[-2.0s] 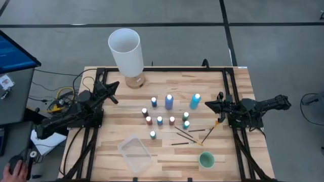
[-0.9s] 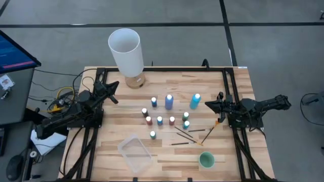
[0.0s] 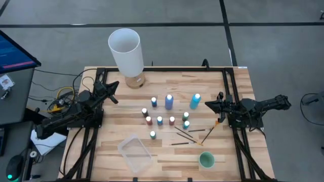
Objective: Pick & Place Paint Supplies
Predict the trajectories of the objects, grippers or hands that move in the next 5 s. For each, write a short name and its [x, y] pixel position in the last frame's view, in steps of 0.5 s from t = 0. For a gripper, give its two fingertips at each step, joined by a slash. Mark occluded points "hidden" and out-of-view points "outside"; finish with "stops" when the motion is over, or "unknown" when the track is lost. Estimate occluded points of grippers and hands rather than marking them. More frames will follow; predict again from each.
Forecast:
robot's left gripper: [120, 82]/[120, 82] [119, 81]/[119, 81] [122, 80]/[123, 82] [141, 88]/[142, 97] [145, 100]/[144, 110] [145, 104]/[145, 115] [146, 105]/[146, 115] [145, 105]/[145, 114] [145, 108]/[145, 113] [145, 109]/[145, 111] [143, 107]/[143, 110]

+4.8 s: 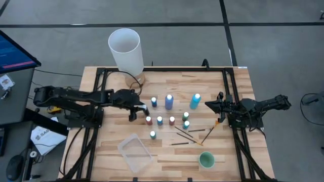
black paint bottle: [146, 110] [140, 117] [133, 130] [129, 141] [131, 139] [132, 138] stops
robot's left gripper: [145, 106]/[145, 109] [137, 112]/[137, 115] [132, 124]/[131, 127] [129, 135]/[128, 137] [130, 137]/[130, 140] [132, 134]/[131, 137] [133, 134]/[132, 137] [133, 134]/[133, 137] [133, 132]/[133, 140] [135, 122]/[135, 131] [144, 107]/[144, 117]

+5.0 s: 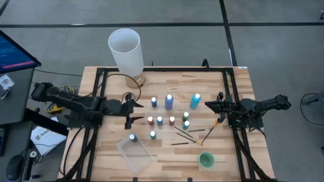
red paint bottle: [151, 121] [151, 121] [151, 121] [151, 121] [148, 122] [142, 127] [136, 131] [130, 136] [126, 141] [126, 139] [127, 138]
robot's left gripper: [144, 107]/[144, 117] [151, 113]/[150, 122] [153, 115]/[152, 123] [152, 116]/[151, 122] [152, 118]/[151, 123] [152, 118]/[152, 121] [138, 122]/[137, 126] [127, 137]/[125, 140] [126, 137]/[124, 140] [126, 135]/[125, 138] [127, 135]/[126, 138]

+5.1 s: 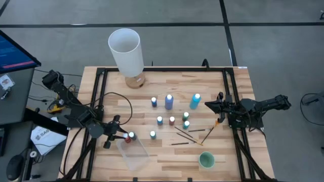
robot's left gripper: [127, 134]/[126, 138] [128, 133]/[126, 138] [128, 132]/[126, 137] [128, 132]/[127, 137] [133, 113]/[134, 120] [143, 95]/[144, 103] [152, 94]/[153, 102] [155, 96]/[155, 103] [155, 97]/[156, 104] [155, 99]/[155, 104] [155, 100]/[155, 103]

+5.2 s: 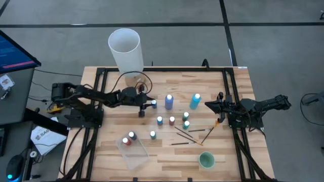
small dark blue paint bottle: [154, 104] [145, 112] [130, 126] [114, 139] [116, 142] [118, 141] [119, 140] [120, 141] [121, 142] stops
robot's left gripper: [155, 102]/[155, 105] [145, 109]/[145, 112] [128, 120]/[126, 123] [116, 134]/[114, 137] [117, 141]/[114, 144] [119, 139]/[117, 142] [120, 139]/[118, 142] [120, 139]/[118, 142] [121, 139]/[120, 142] stops

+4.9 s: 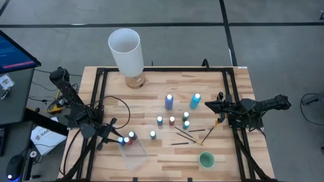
robot's left gripper: [122, 138]/[121, 142] [123, 136]/[121, 142] [125, 132]/[122, 139] [132, 133]/[130, 138] [135, 147]/[135, 147] [134, 147]/[134, 147] [132, 147]/[132, 147] [132, 146]/[132, 146] [135, 146]/[135, 146] [145, 127]/[143, 132] [155, 127]/[151, 136]

